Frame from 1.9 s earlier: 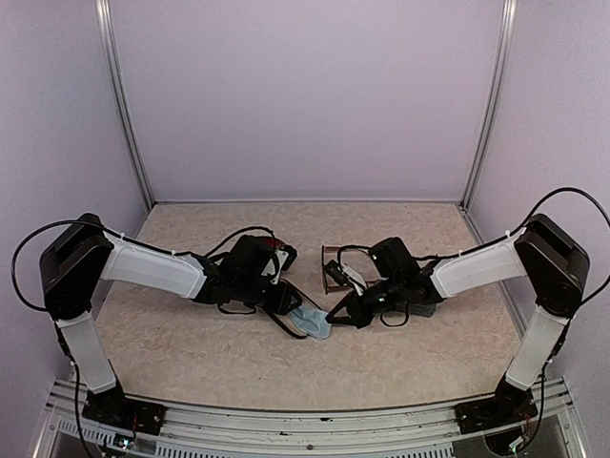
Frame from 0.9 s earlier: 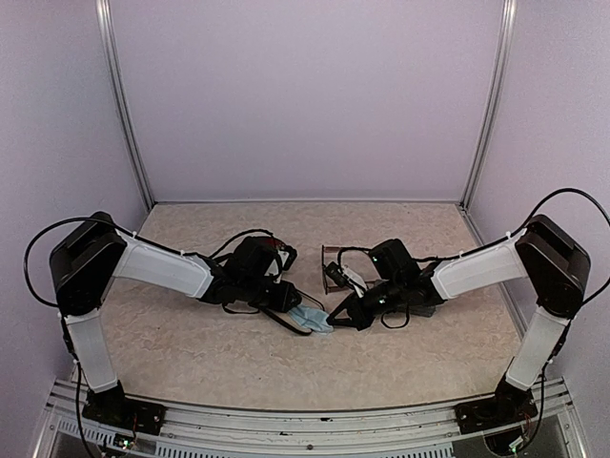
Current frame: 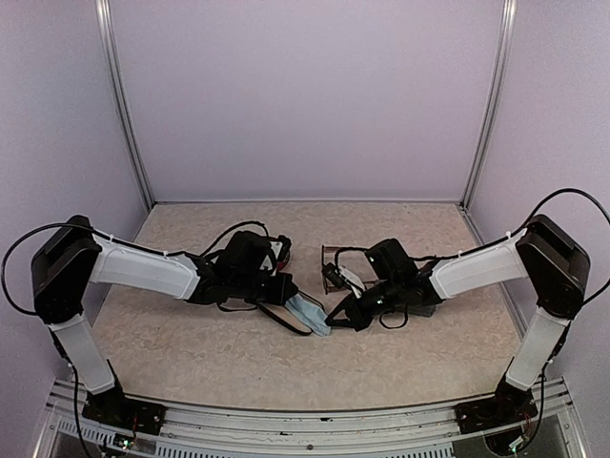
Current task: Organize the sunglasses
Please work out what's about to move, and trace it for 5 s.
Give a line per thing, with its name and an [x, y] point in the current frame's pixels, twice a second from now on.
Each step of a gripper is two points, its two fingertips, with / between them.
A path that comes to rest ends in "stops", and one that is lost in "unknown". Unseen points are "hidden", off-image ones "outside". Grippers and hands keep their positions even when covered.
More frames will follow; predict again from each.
light blue cleaning cloth: [308, 314] [292, 309] [279, 312] [274, 324] [278, 321] [282, 315] [282, 315] [283, 316] [283, 315] [289, 318] [288, 317]
robot's left gripper: [296, 291]/[296, 291] [283, 282]/[283, 282] [256, 288]/[256, 288] [249, 307]/[250, 308] [265, 293]/[266, 293] [272, 287]/[273, 287] [273, 293]/[273, 293] [276, 292]/[276, 292] [279, 291]/[279, 291] [279, 295]/[279, 295] [277, 291]/[277, 291]
robot's right gripper: [327, 323]/[327, 323] [312, 318]/[312, 318] [287, 321]/[288, 321] [284, 327]/[285, 327] [300, 312]/[301, 312] [304, 316]/[304, 315] [307, 320]/[307, 319] [309, 323]/[309, 322] stops

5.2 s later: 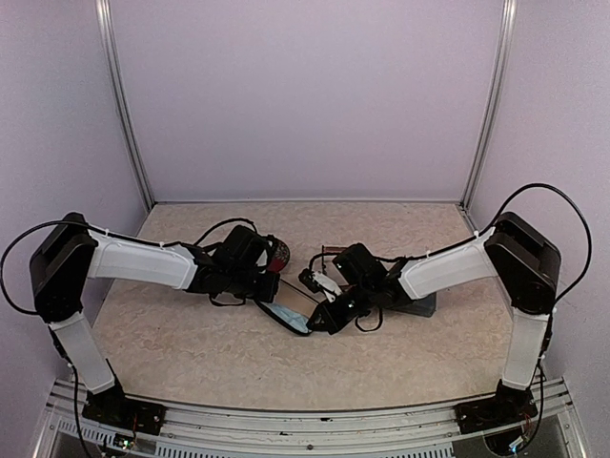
brown sunglasses: [343, 268] [343, 268] [343, 268] [343, 268] [343, 268] [348, 265] [346, 249] [333, 250] [316, 283] [315, 283] [310, 290]
robot's left gripper: [275, 289]/[275, 289] [262, 287]/[272, 289] [246, 282]/[264, 285] [239, 274]/[263, 276] [239, 276]/[263, 279] [239, 277]/[263, 279] [240, 271]/[267, 273] [274, 257]/[303, 278] [286, 258]/[311, 283] [291, 261]/[308, 279] [268, 253]/[290, 270]
robot's right gripper: [309, 326]/[309, 325] [310, 324]/[318, 319] [322, 302]/[335, 293] [335, 290]/[353, 273] [339, 296]/[349, 280] [341, 288]/[343, 285] [334, 266]/[334, 265] [322, 267]/[323, 266] [309, 294]/[309, 293] [308, 298]/[308, 297] [309, 303]/[309, 302]

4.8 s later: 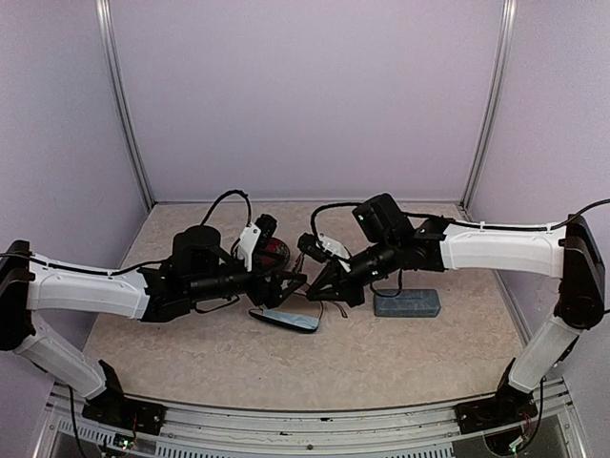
brown sunglasses: [315, 283] [301, 301] [292, 314] [287, 326] [289, 335] [295, 331] [306, 310] [312, 312] [317, 317] [318, 321] [318, 324]
robot's left gripper: [284, 259]/[305, 278] [250, 239]/[270, 241] [277, 265]/[285, 263] [287, 279]/[287, 278] [290, 288]/[289, 288] [279, 268]/[284, 270] [242, 255]/[262, 269] [265, 294]/[286, 341] [279, 288]/[290, 340] [294, 298]/[293, 348] [298, 308]/[294, 349]
robot's right gripper: [308, 298]/[308, 297] [301, 324]/[301, 323] [291, 342]/[290, 341] [291, 347]/[291, 346] [295, 358]/[294, 357] [299, 355]/[299, 354] [301, 328]/[301, 327] [303, 318]/[304, 318] [308, 331]/[309, 330] [305, 335]/[305, 334] [306, 338]/[306, 337]

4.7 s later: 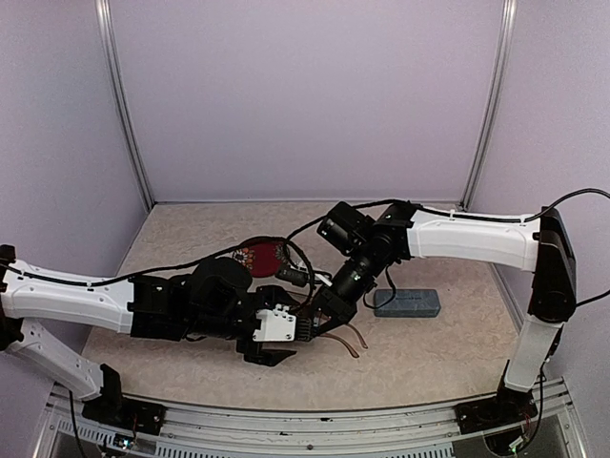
brown sunglasses: [317, 323] [318, 325] [319, 328] [316, 325] [310, 285] [302, 254] [300, 255] [298, 260] [297, 264] stops
robot's left gripper: [298, 306]/[294, 352] [297, 309]/[294, 344] [296, 313]/[294, 336] [292, 315]/[290, 338] [274, 275]/[281, 299] [266, 250]/[279, 265] [274, 259]/[286, 272] [278, 264]/[290, 276] [275, 263]/[286, 275] [277, 270]/[281, 283] [278, 266]/[280, 276]
robot's right gripper: [305, 337]/[305, 336] [306, 339]/[307, 338] [307, 341]/[307, 341] [305, 345]/[308, 337] [338, 242]/[345, 235] [357, 250]/[371, 250] [336, 252]/[348, 250] [316, 270]/[327, 267] [324, 272]/[337, 260] [325, 311]/[327, 277] [323, 310]/[320, 285]

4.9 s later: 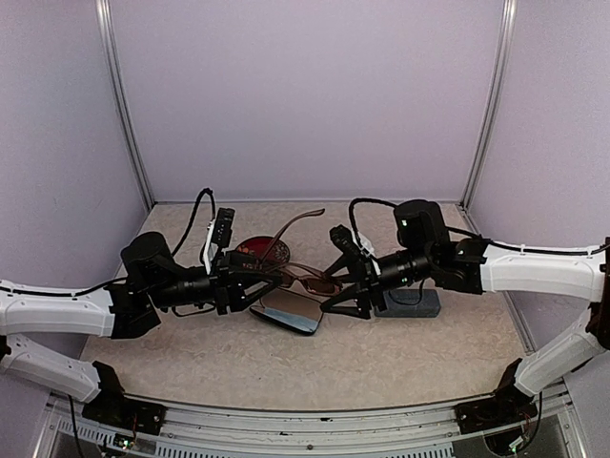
brown sunglasses: [299, 267] [295, 267] [293, 266] [293, 266] [293, 266] [297, 263] [294, 277] [300, 294] [300, 295] [301, 299] [301, 301]
robot's left gripper: [278, 267]/[280, 277] [276, 269]/[277, 278] [275, 267]/[275, 275] [276, 267]/[275, 276] [275, 270]/[275, 279] [258, 269]/[263, 287] [284, 249]/[307, 291] [301, 292]/[316, 339] [287, 278]/[306, 321] [290, 292]/[301, 325] [294, 299]/[300, 317]
robot's right gripper: [322, 309]/[319, 282] [321, 300]/[318, 278] [320, 300]/[315, 275] [318, 298]/[315, 280] [320, 296]/[316, 279] [326, 294]/[323, 279] [319, 303]/[317, 289] [319, 309]/[317, 296] [319, 309]/[317, 297] [315, 310]/[314, 301] [312, 315]/[312, 308]

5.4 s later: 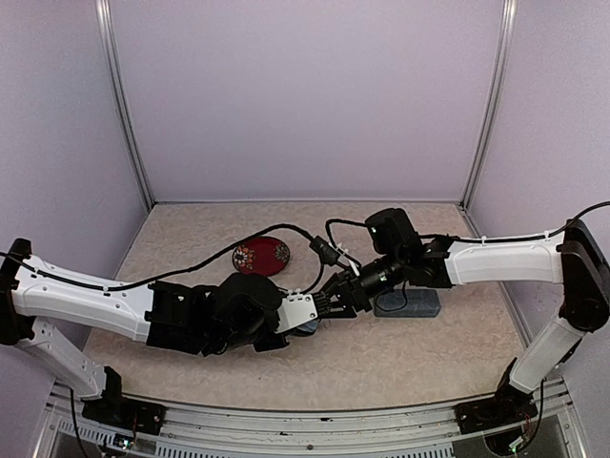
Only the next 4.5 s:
brown sunglasses: [299, 301] [296, 299] hidden hidden [248, 272] [250, 276] [257, 283] [264, 291] [280, 295] [285, 309]
robot's left gripper: [293, 303]/[297, 316] [292, 303]/[296, 314] [276, 295]/[281, 302] [253, 271]/[260, 275] [250, 270]/[258, 270] [247, 274]/[255, 273] [248, 281]/[256, 278] [267, 288]/[275, 284] [279, 294]/[288, 289] [280, 308]/[290, 303]
robot's right gripper: [311, 314]/[311, 307] [310, 313]/[311, 305] [317, 304]/[321, 293] [319, 304]/[335, 296] [309, 307]/[323, 301] [298, 318]/[312, 311] [296, 328]/[310, 321] [299, 331]/[313, 322] [304, 329]/[319, 319] [308, 331]/[322, 320]

